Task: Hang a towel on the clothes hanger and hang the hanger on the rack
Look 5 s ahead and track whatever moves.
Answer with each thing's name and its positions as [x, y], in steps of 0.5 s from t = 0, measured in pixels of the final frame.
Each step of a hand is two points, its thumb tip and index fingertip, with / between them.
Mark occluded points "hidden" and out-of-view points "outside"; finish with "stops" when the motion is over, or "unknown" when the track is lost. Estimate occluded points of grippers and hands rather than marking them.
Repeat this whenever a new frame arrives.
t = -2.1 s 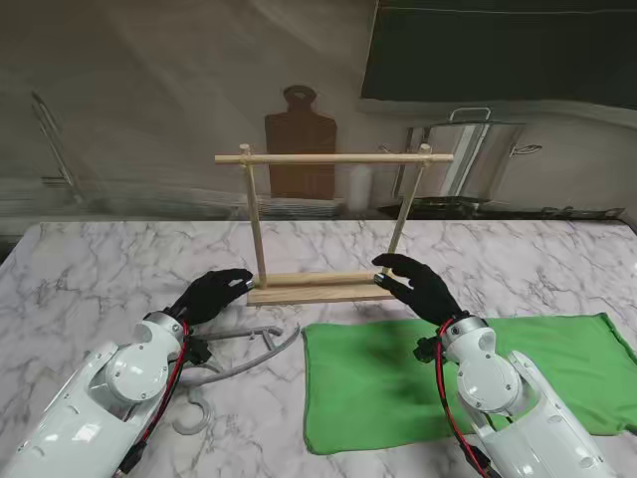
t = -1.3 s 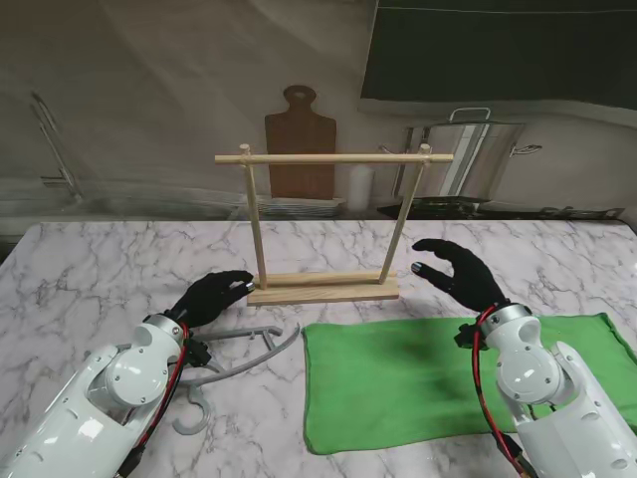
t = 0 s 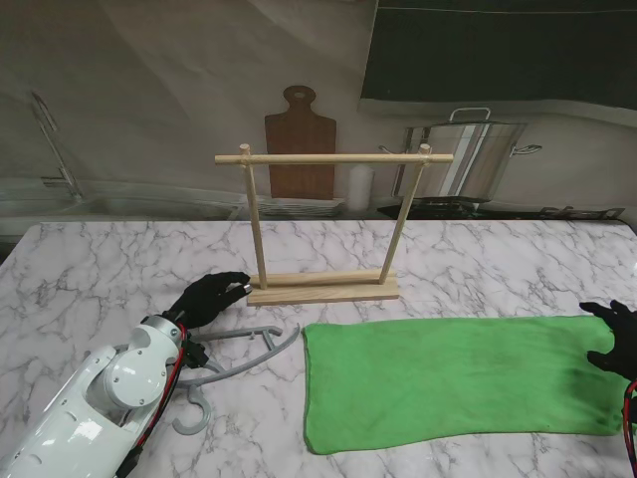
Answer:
green towel: [468, 379] [468, 379] [462, 379] [456, 379] [450, 379] [442, 379] [433, 378] [408, 380] [381, 383] stops
right robot hand: [588, 356]/[580, 305] [595, 374]/[586, 325] [584, 368]/[576, 331] [572, 361]/[565, 338] [560, 355]/[553, 345] [552, 345]/[545, 335] [530, 327]/[523, 318] [471, 331]/[462, 322] [404, 340]/[395, 333] [362, 350]/[354, 343] [330, 372]/[325, 359]

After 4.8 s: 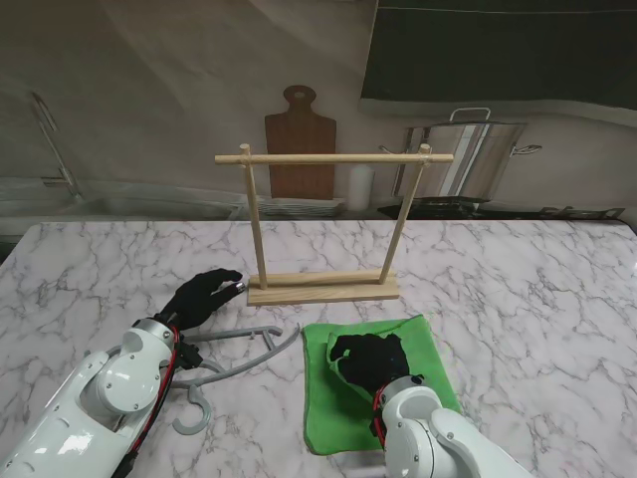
green towel: [380, 384] [380, 384] [380, 384] [380, 384] [380, 384] [380, 384] [378, 382] [374, 380] [372, 377] [384, 367] [423, 303]
right robot hand: [339, 364]/[331, 357] [313, 386]/[314, 361] [366, 388]/[360, 340] [417, 389]/[404, 320] [424, 400]/[409, 337] [429, 405]/[412, 346] [424, 389]/[408, 349] [415, 365]/[409, 354] [406, 358]/[413, 346] [415, 326]/[425, 314] [438, 271]/[450, 260]

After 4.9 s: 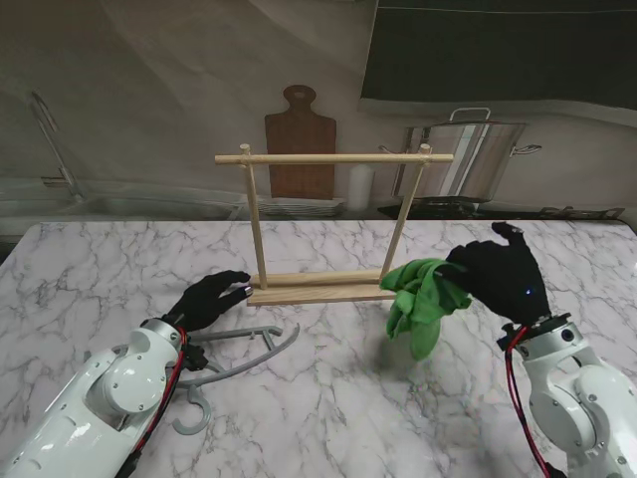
green towel: [424, 301] [421, 313] [422, 320] [424, 320] [424, 323] stops
grey plastic clothes hanger: [198, 366] [198, 366] [198, 366] [198, 366] [198, 366] [198, 366] [198, 366] [198, 366] [199, 365] [201, 358] [206, 353]
left robot hand: [251, 290]/[249, 278] [251, 297]/[249, 282] [210, 308]/[210, 284] [179, 338]/[176, 289] [168, 372]/[170, 309] [165, 391]/[173, 326] [162, 403]/[171, 335] [161, 406]/[170, 338] [158, 405]/[171, 338] [155, 386]/[175, 337] [156, 366]/[173, 338]
right robot hand: [436, 271]/[448, 260] [444, 269]/[457, 259] [449, 271]/[462, 262] [452, 270]/[465, 260] [451, 275]/[464, 265] stops

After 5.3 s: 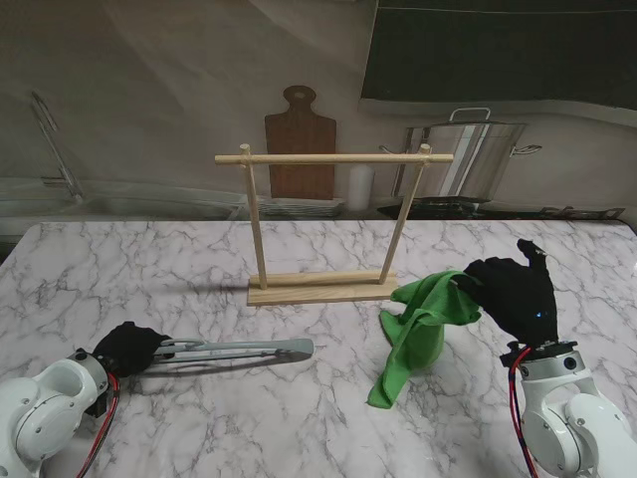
green towel: [423, 327] [426, 324] [429, 321] [440, 326] [429, 333] [408, 356] [403, 341] [404, 313] [413, 294] [421, 297] [425, 296]
grey plastic clothes hanger: [210, 351] [224, 349] [244, 341] [274, 334] [311, 321] [343, 309] [356, 313] [365, 321] [374, 330] [378, 344] [374, 345]
left robot hand: [157, 357]/[170, 339] [175, 350]/[186, 333] [200, 337]/[211, 323] [232, 327]/[244, 313] [268, 314]/[280, 300] [299, 305]/[311, 291] [312, 312]/[324, 298] [321, 325]/[333, 311] [330, 337]/[340, 323] [332, 349]/[342, 336] [328, 352]/[337, 339]
right robot hand: [452, 279]/[465, 271] [456, 278]/[469, 270] [461, 277]/[475, 267] [470, 276]/[484, 265] [466, 281]/[480, 271] [441, 293]/[453, 284] [436, 275]/[451, 266] [440, 246]/[457, 237] [448, 226]/[466, 216] [462, 228]/[473, 217] [464, 227]/[475, 216]

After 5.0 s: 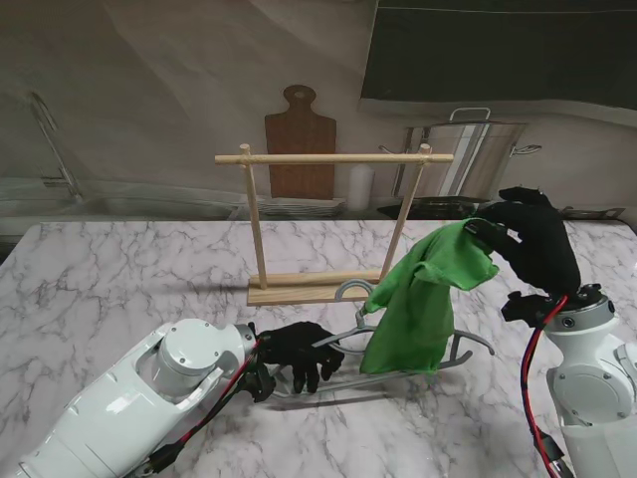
green towel: [425, 295] [420, 308] [420, 321] [422, 332] [422, 339] [418, 332] [413, 318] [418, 315] [420, 315] [411, 327] [403, 332]
grey plastic clothes hanger: [374, 346] [369, 335] [363, 322] [358, 313] [355, 310] [362, 320] [373, 330] [378, 338] [379, 338] [374, 328] [366, 311]
left robot hand: [328, 353]/[337, 340] [322, 346]/[332, 332] [319, 336]/[330, 322] [316, 329]/[326, 315] [315, 327]/[325, 313] [323, 334]/[333, 320] [333, 343]/[344, 329] [335, 348]/[345, 334] [334, 349]/[344, 335] [331, 343]/[342, 328] [325, 328]/[336, 313]
right robot hand: [465, 225]/[476, 214] [456, 263]/[465, 254] [453, 300]/[460, 290] [456, 310]/[462, 300] [452, 315]/[459, 305] [439, 292]/[447, 283] [426, 261]/[435, 252] [438, 245]/[446, 236] [438, 244]/[446, 235] [426, 271]/[434, 261] [413, 304]/[422, 293]

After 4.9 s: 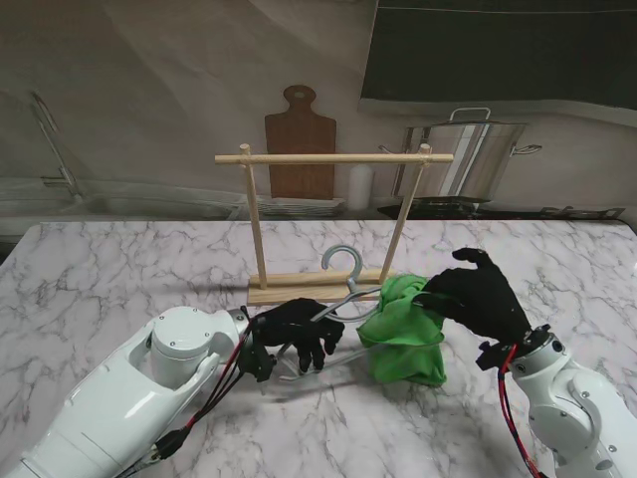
green towel: [404, 333] [398, 331] [392, 328] [386, 327] [380, 327] [371, 335] [361, 359] [362, 364] stops
grey plastic clothes hanger: [366, 313] [362, 298] [359, 288] [359, 285] [352, 283] [345, 291] [339, 315] [344, 328] [351, 322] [352, 325] [352, 329]
left robot hand: [325, 330]/[336, 315] [320, 318]/[331, 303] [316, 310]/[327, 295] [315, 307]/[326, 293] [309, 305]/[321, 291] [300, 309]/[313, 294] [294, 324]/[308, 309] [300, 331]/[315, 316] [308, 326]/[322, 310] stops
right robot hand: [413, 300]/[422, 290] [411, 332]/[421, 320] [399, 356]/[407, 342] [394, 379]/[395, 354] [410, 381]/[411, 341] [432, 362]/[444, 334] [449, 330]/[468, 306] [401, 322]/[402, 270] [356, 332]/[365, 301] [349, 335]/[358, 310] [350, 333]/[358, 314]

